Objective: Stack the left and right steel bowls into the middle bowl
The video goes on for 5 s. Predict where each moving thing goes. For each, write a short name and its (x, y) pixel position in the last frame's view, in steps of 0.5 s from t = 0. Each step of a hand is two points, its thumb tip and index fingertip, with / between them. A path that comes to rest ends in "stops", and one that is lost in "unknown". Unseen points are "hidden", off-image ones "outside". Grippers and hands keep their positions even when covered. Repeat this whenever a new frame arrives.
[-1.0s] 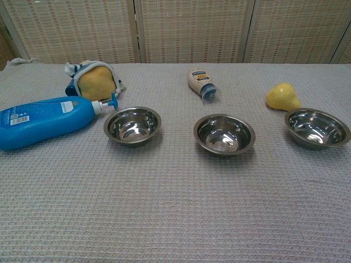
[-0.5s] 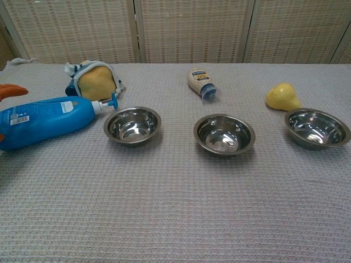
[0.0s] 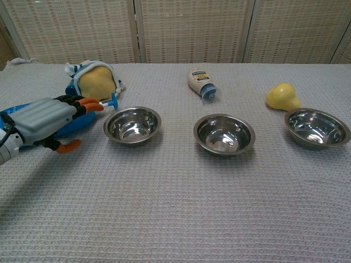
steel bowl: (133, 126) (128, 128) (150, 116) (189, 115) (219, 131) (222, 136) (222, 136) (222, 136) (222, 136) (219, 134) (222, 136)
steel bowl: (317, 129) (317, 129) (317, 129) (317, 129) (317, 129) (317, 129) (317, 129) (312, 125) (263, 90) (213, 122) (223, 135)
left robot hand: (81, 142)/(103, 108) (105, 153)/(116, 143) (132, 133)/(137, 123) (172, 128)/(176, 121) (199, 141)/(222, 121) (168, 138)/(199, 107) (54, 112)/(77, 76) (30, 103)/(53, 66) (19, 98)/(40, 59) (0, 85)/(12, 44) outside
right robot hand: outside outside outside outside outside outside (350, 147)/(320, 100) (314, 144)/(318, 138) (264, 116)/(270, 110) (245, 134)/(224, 108) (328, 119)/(300, 57)

